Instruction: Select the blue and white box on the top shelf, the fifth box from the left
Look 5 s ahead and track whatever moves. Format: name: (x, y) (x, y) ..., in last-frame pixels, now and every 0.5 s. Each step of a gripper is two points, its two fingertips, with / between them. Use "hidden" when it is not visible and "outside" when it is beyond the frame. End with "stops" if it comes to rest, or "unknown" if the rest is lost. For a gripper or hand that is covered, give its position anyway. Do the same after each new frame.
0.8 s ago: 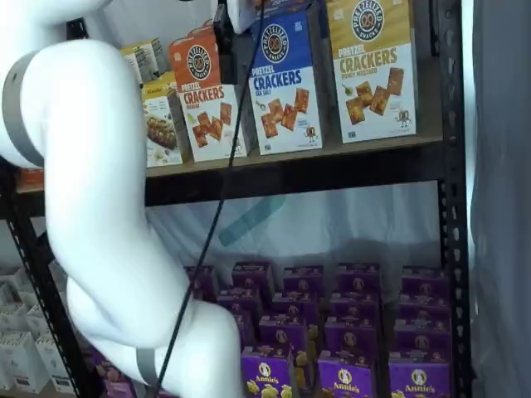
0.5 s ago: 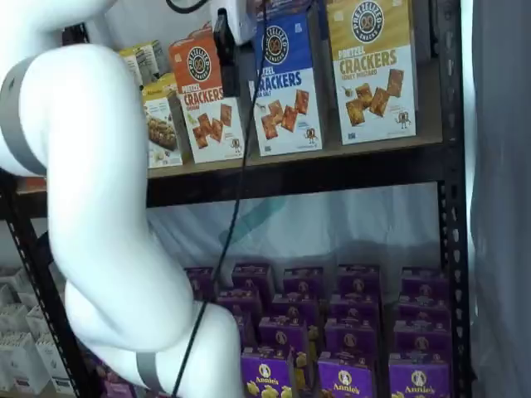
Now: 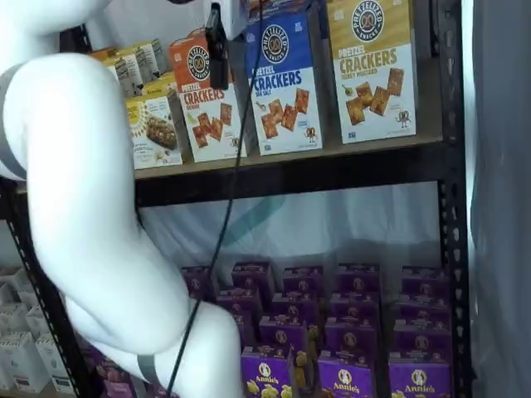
robot gripper: (219, 87)/(227, 82) (213, 70)/(221, 68) (210, 55)/(217, 55) (218, 43)/(224, 46) (228, 38)/(233, 41) (237, 38)/(242, 40) (246, 39)/(251, 39) (253, 41)/(258, 40) (258, 45)/(263, 44) (261, 51)/(266, 49) (263, 55)/(268, 53)

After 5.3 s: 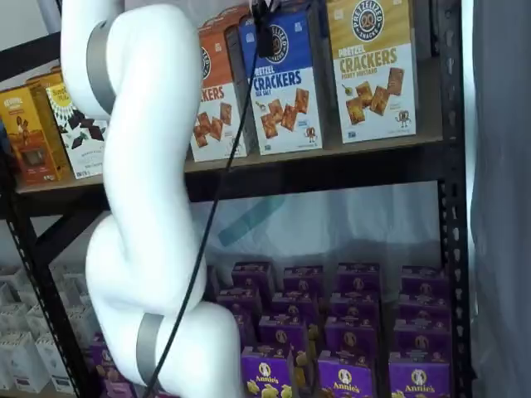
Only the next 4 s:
blue and white cracker box: (284, 81) (284, 81) (284, 81) (284, 82) (283, 83) (281, 82) (274, 86) (267, 90) (262, 93)
robot gripper: (265, 56)/(270, 53) (268, 58)/(273, 54) (270, 60)/(275, 55) (270, 61)/(275, 56) (269, 60)/(274, 55) (266, 58)/(271, 53) (258, 60)/(264, 55) (249, 63)/(255, 58) (243, 65)/(250, 60)

